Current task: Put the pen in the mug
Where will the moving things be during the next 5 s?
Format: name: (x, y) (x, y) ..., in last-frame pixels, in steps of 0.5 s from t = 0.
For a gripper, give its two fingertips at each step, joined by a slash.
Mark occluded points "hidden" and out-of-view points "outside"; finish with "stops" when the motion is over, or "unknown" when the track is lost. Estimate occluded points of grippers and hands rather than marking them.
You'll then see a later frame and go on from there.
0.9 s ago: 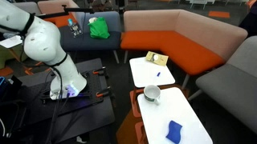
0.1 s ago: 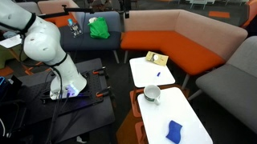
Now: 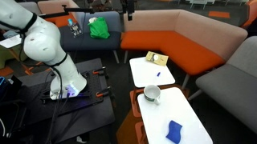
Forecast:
gripper: (131, 20)/(125, 13) (149, 43)/(141, 37) (160, 57)/(151, 51) (161, 56)/(152, 50) (161, 60)/(152, 56) (160, 68)/(151, 64) (162, 72)/(153, 68) (162, 73)/(156, 70) (162, 74)/(157, 72) (161, 74)/(158, 73) (162, 74)/(160, 73)

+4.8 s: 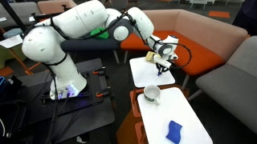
white pen with blue cap: (157, 77) (158, 77) (160, 77) (161, 77) (161, 78) (161, 79) (157, 82) (154, 87) (153, 89) (153, 91) (154, 94)
gripper: (161, 74)/(159, 73) (166, 73)/(165, 72) (169, 76)/(168, 75) (169, 78)/(168, 77) (168, 77)/(169, 77) (168, 78)/(169, 78) (165, 81)/(166, 81) (160, 87)/(161, 87) (160, 90)/(162, 90) (158, 90)/(161, 89) (157, 83)/(164, 82)

